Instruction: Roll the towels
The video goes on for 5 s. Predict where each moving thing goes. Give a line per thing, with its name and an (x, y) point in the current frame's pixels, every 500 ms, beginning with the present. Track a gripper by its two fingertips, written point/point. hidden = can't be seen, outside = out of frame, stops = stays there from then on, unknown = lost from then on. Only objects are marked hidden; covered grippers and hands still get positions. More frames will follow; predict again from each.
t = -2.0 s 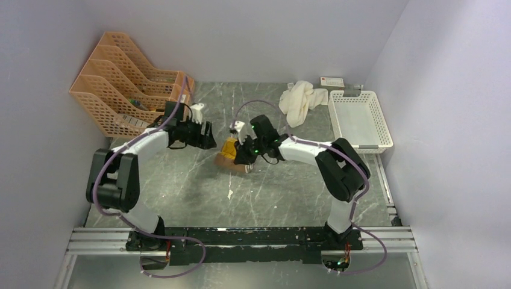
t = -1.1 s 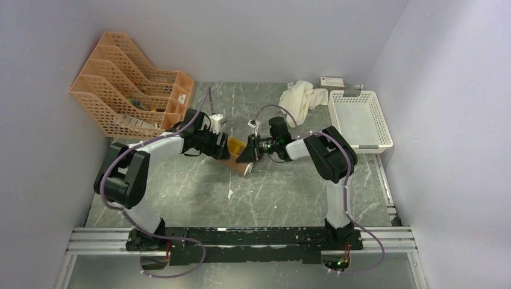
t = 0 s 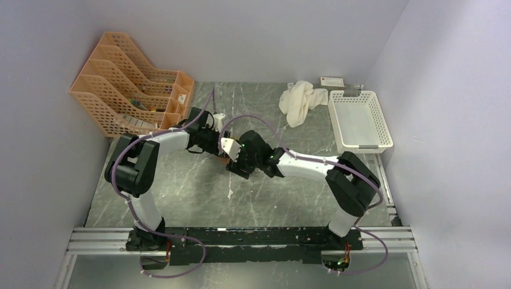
brown and yellow towel: (234, 154) (232, 151) (232, 150) (236, 148) (240, 146) (238, 143) (236, 142) hidden hidden (232, 132) (234, 132)
robot's left gripper: (218, 150)/(230, 155) (219, 149)/(230, 154) (209, 140)/(220, 143) (213, 136)/(222, 141) (223, 138)/(233, 143) (223, 135)/(234, 138) (224, 133)/(235, 136) (226, 129)/(237, 133) (227, 128)/(237, 132) (214, 112)/(224, 114) (206, 105)/(217, 108)
robot's right gripper: (236, 171)/(240, 157) (236, 169)/(240, 158) (237, 162)/(240, 156) (242, 151)/(245, 147) (240, 148)/(243, 145) (241, 148)/(252, 135) (237, 158)/(245, 137) (238, 155)/(244, 134) (240, 144)/(248, 124) (241, 144)/(248, 129) (243, 143)/(248, 135)

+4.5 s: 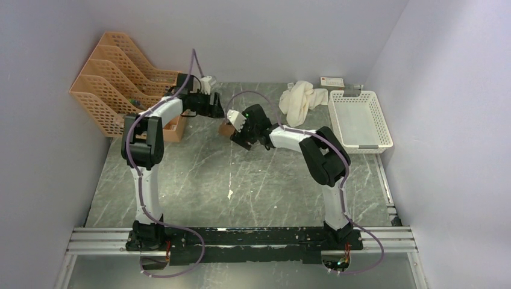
brown and yellow towel: (232, 132) (232, 133) (250, 112) (335, 84) (353, 102) (345, 110) (341, 113) stops
white towel: (301, 101) (301, 101) (301, 101) (301, 101) (301, 101) (301, 101) (301, 101) (301, 101) (301, 102) (300, 103) (281, 111)
robot's left gripper: (215, 113)/(226, 116) (207, 106)/(218, 108) (198, 110)/(210, 113) (201, 112)/(211, 115) (207, 117)/(217, 120) stops
robot's right gripper: (240, 143)/(248, 128) (241, 144)/(246, 136) (257, 124)/(260, 121) (333, 97)/(339, 98) (349, 114)/(356, 116) (342, 122)/(350, 123) (331, 117)/(347, 118) (331, 110)/(347, 112) (319, 92)/(342, 92) (289, 90)/(309, 93) (280, 103)/(281, 103)

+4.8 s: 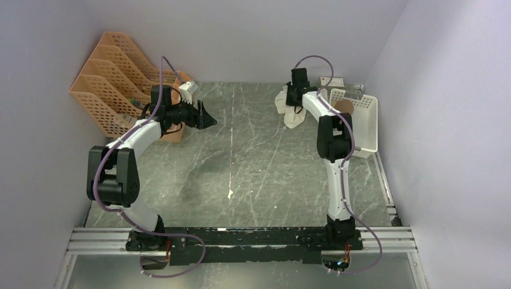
white towel: (298, 104) (256, 122) (239, 129) (239, 129) (240, 111) (243, 79) (246, 53) (245, 101) (244, 142) (242, 141) (230, 86)
robot's left gripper: (207, 118)/(217, 122) (191, 105)/(203, 109) (204, 121)/(215, 124) (214, 116)/(225, 117) (220, 103)/(229, 103) (223, 107)/(223, 107) (187, 57)/(187, 57) (201, 142)/(201, 142) (201, 136)/(201, 136) (191, 133)/(191, 133) (161, 59)/(161, 59)
robot's right gripper: (288, 103)/(291, 103) (258, 90)/(276, 87) (247, 120)/(266, 114) (255, 106)/(273, 103) (258, 103)/(273, 102) (267, 108)/(267, 108) (296, 50)/(319, 46) (281, 110)/(301, 111) (265, 147)/(281, 143) (263, 148)/(264, 148) (280, 60)/(281, 60)

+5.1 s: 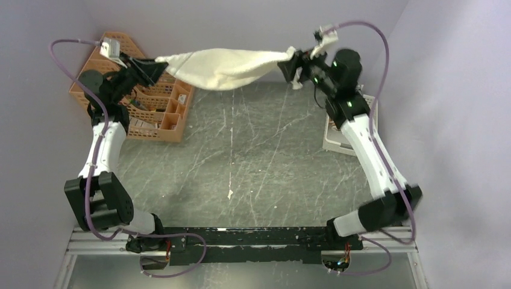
white towel: (227, 67) (249, 122) (249, 122) (249, 122) (250, 123) (253, 123) (253, 122) (249, 119) (245, 118) (241, 118) (236, 110)
robot's left gripper: (161, 61)/(167, 64) (160, 100)/(176, 101) (209, 89)/(223, 93) (224, 95)/(237, 99) (234, 100)/(234, 100) (216, 101)/(216, 101) (202, 99)/(202, 99) (190, 93)/(190, 93) (182, 92)/(182, 92) stops
robot's right gripper: (279, 62)/(295, 57) (280, 108)/(302, 105) (274, 100)/(294, 100) (270, 99)/(288, 96) (274, 100)/(275, 100) (293, 104)/(306, 106) (296, 106)/(313, 110) (296, 131)/(315, 132) (289, 133)/(305, 120) (288, 144)/(293, 129) (296, 139)/(296, 138)

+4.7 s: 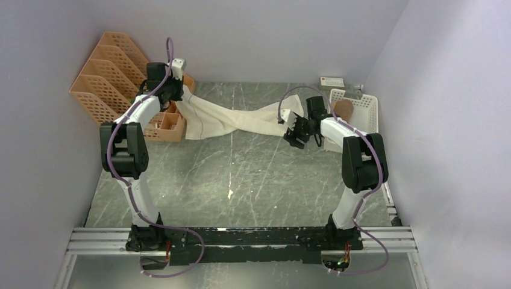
white towel: (240, 117) (232, 104) (232, 119) (238, 158) (239, 152) (245, 116) (247, 117) stops
robot's left gripper: (183, 92)/(183, 92) (181, 89)/(181, 89) (163, 80)/(163, 80) (148, 120)/(148, 120) (180, 124)/(180, 124) (191, 87)/(191, 87) (190, 79)/(206, 81) (205, 119)/(220, 119) (199, 131)/(215, 130) (195, 130)/(211, 128) (195, 119)/(212, 117)
robot's right gripper: (291, 145)/(295, 131) (298, 127)/(298, 126) (305, 102)/(307, 101) (323, 117)/(324, 116) (309, 117)/(310, 117) (308, 84)/(309, 84) (308, 84)/(329, 85) (277, 109)/(296, 109) (278, 133)/(296, 133) (288, 120)/(311, 119) (295, 151)/(317, 141)

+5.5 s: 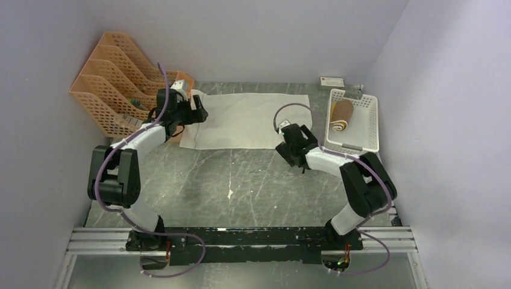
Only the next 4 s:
white towel: (247, 121) (247, 120) (247, 119) (248, 120) (248, 121) (249, 121) (249, 121) (252, 124) (257, 130)
robot's left gripper: (190, 116)/(207, 114) (180, 112)/(197, 110) (175, 111)/(192, 108) (173, 110)/(190, 107) (171, 110)/(188, 107) (191, 110)/(206, 109) (214, 115)/(228, 115) (208, 131)/(223, 131) (202, 146)/(218, 144)
robot's right gripper: (295, 156)/(313, 142) (296, 143)/(312, 130) (310, 138)/(328, 128) (311, 129)/(326, 119) (321, 115)/(338, 104) (294, 89)/(317, 83) (277, 115)/(295, 117) (288, 130)/(308, 133) (297, 142)/(318, 146)

